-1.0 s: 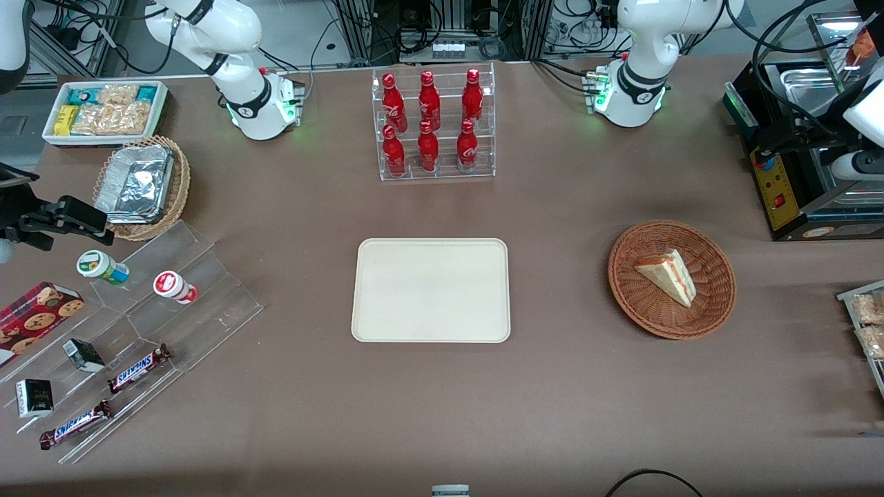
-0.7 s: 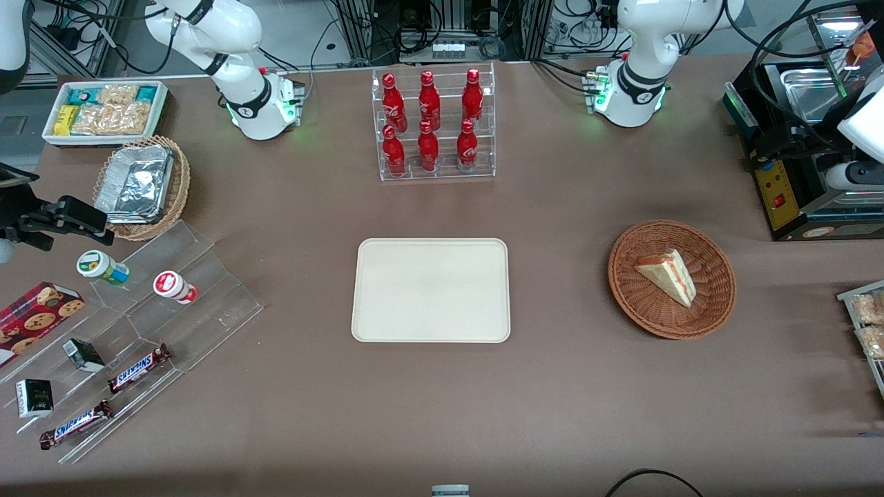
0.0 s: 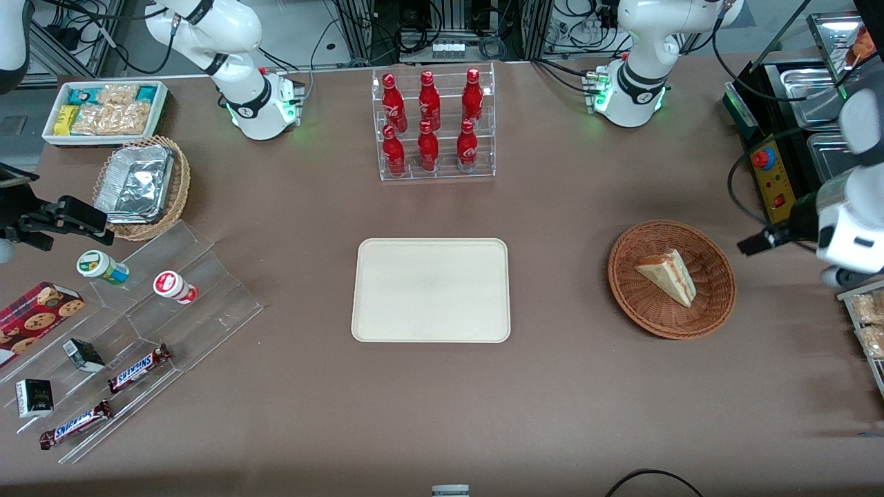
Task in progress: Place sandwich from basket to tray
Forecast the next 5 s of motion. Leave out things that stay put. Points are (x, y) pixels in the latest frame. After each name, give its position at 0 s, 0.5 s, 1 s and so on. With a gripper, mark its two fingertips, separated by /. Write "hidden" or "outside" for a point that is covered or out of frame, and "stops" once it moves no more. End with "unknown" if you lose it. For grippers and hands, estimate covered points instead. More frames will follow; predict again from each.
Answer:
triangular sandwich: (668, 276) (668, 276) (668, 276) (668, 276) (674, 270) (681, 263) (646, 258) (550, 265) (493, 278) (480, 288) (476, 288)
gripper: (741, 249)/(784, 228) (696, 275)/(723, 248) (671, 280)/(692, 252) (661, 283)/(681, 254) (656, 276)/(668, 257) (678, 256)/(683, 249) (645, 229)/(652, 226) (542, 229)/(551, 228) (484, 251)/(491, 251) (481, 268)/(488, 267) (474, 270)/(483, 270)

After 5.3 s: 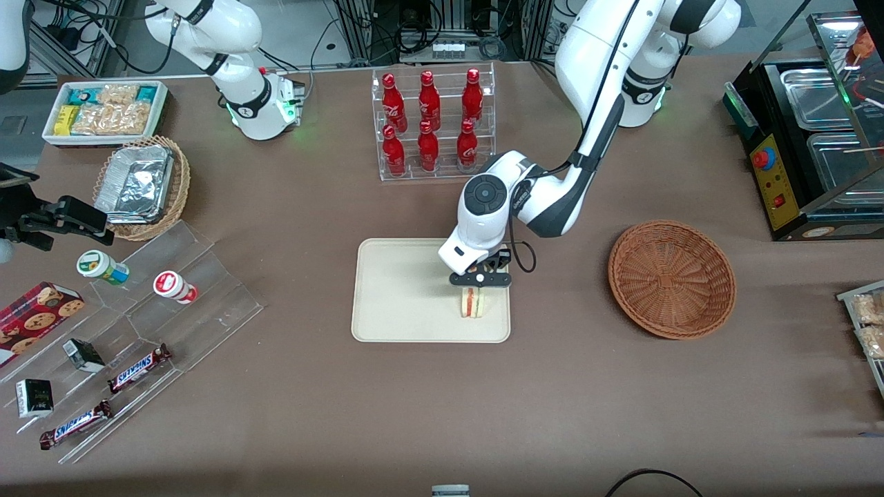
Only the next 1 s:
gripper: (466, 271)/(487, 271) (474, 257)/(515, 256) (539, 215)/(591, 214)

